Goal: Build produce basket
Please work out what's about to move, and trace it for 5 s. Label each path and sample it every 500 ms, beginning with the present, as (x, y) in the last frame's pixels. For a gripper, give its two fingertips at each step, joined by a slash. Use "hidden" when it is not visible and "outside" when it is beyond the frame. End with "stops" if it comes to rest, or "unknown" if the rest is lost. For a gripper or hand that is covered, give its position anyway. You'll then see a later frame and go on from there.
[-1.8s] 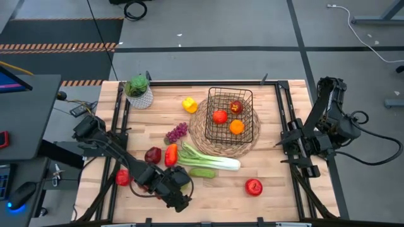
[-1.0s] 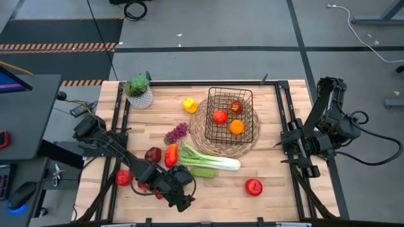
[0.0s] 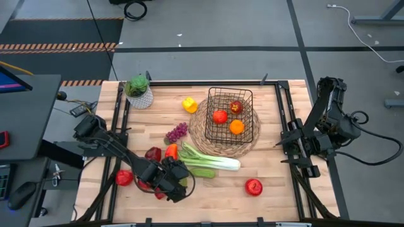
robot's left gripper: (181, 171)/(187, 188) (180, 174)/(184, 185) (180, 176)/(182, 182) (181, 178)/(181, 180) (181, 178)/(182, 181) (184, 178)/(185, 182) (185, 178)/(186, 181) (185, 179)/(186, 181) (184, 184)/(185, 187) (181, 182)/(181, 185) (180, 185)/(180, 187)

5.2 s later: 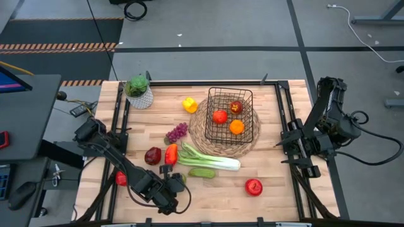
green pear: (179, 181) (179, 181) (179, 181) (179, 181) (179, 181) (179, 181) (186, 177) (197, 173) (205, 161) (210, 144) (220, 129)
robot's left gripper: (178, 188)/(179, 190) (173, 188)/(173, 188) (174, 183)/(176, 188) (176, 183)/(177, 188) (177, 184)/(177, 186) (177, 183)/(177, 183) (179, 178)/(179, 179) (194, 175)/(194, 176) (199, 168)/(198, 169) (204, 148)/(203, 148) (215, 127)/(214, 127)
robot's right gripper: (281, 161)/(276, 146) (281, 161)/(276, 146) (282, 162)/(277, 147) (282, 162)/(277, 147) (282, 163)/(277, 147) (282, 163)/(277, 147) (282, 162)/(277, 147) (282, 163)/(277, 147) (281, 164)/(276, 148) (276, 157)/(273, 142) (266, 148)/(266, 135)

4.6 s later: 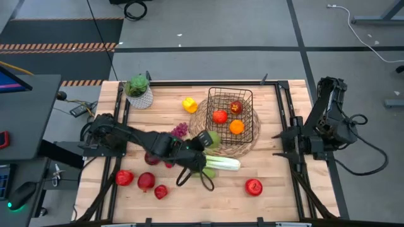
green pear: (211, 140) (222, 126) (229, 117) (229, 116) (229, 114) (225, 113) (222, 112) (222, 125) (225, 133) stops
robot's left gripper: (205, 143)/(204, 144) (218, 122)/(217, 122) (221, 115)/(221, 115) (222, 112)/(222, 112) (221, 109)/(221, 110) (218, 106)/(219, 107) (218, 106)/(219, 107) (220, 106)/(220, 107) (220, 115)/(220, 116) (210, 126)/(210, 127) (195, 127)/(195, 127)
robot's right gripper: (273, 154)/(272, 139) (264, 146)/(265, 132) (260, 142)/(260, 129) (257, 137)/(259, 125) stops

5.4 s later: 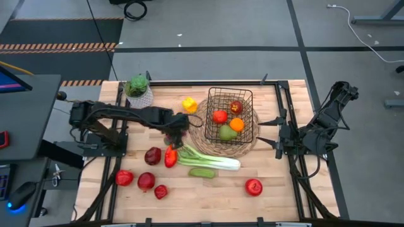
red-orange mango: (171, 156) hidden hidden (171, 156) hidden hidden hidden (193, 121) (195, 119) (195, 111) (205, 117)
robot's left gripper: (179, 133)/(179, 134) (171, 157)/(172, 157) (170, 151)/(174, 156) (168, 149)/(179, 158) (167, 150)/(177, 160) (171, 150)/(178, 160) (177, 134)/(182, 146) (189, 120)/(188, 130) (199, 117)/(196, 124) (194, 103)/(194, 114) (203, 110)/(207, 124)
robot's right gripper: (256, 137)/(258, 125) (253, 126)/(256, 113) (249, 118)/(253, 106) (247, 120)/(250, 108) (246, 121)/(249, 109) (246, 121)/(249, 109) (246, 121)/(249, 109) (246, 123)/(249, 110) (247, 125)/(249, 113) stops

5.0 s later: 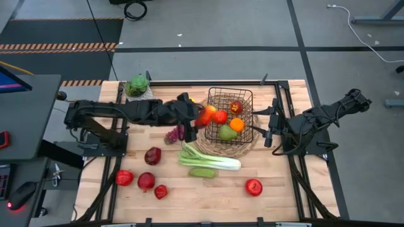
red-orange mango: (205, 117) (215, 125) (216, 126) (216, 128) (217, 125) (225, 116) (230, 114) (228, 119) (225, 120) (223, 121) (222, 121)
robot's left gripper: (203, 110)/(207, 124) (212, 118)/(214, 130) (214, 132)/(213, 144) (215, 133)/(212, 148) (218, 117)/(214, 132) (226, 103)/(227, 117) (233, 106)/(234, 119) (229, 113)/(228, 125) (228, 113)/(227, 125) (226, 113)/(224, 128) (229, 109)/(227, 127)
robot's right gripper: (248, 125)/(251, 113) (254, 125)/(256, 113) stops

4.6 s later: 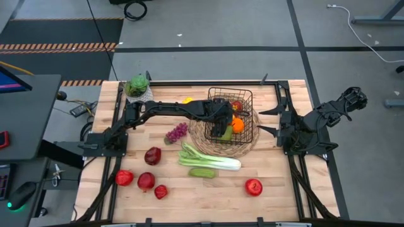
robot's left gripper: (225, 112)/(224, 127) (229, 117)/(226, 134) (214, 131)/(213, 149) (201, 134)/(201, 152) (196, 131)/(199, 149) (198, 116)/(204, 133) (200, 128)/(201, 147) stops
robot's right gripper: (257, 126)/(259, 114) (257, 126)/(258, 114) (246, 151)/(244, 139) (240, 172)/(238, 160) (253, 185)/(252, 176) (259, 189)/(259, 183) (261, 189)/(260, 183) (259, 186)/(256, 180) (259, 185)/(256, 182) stops

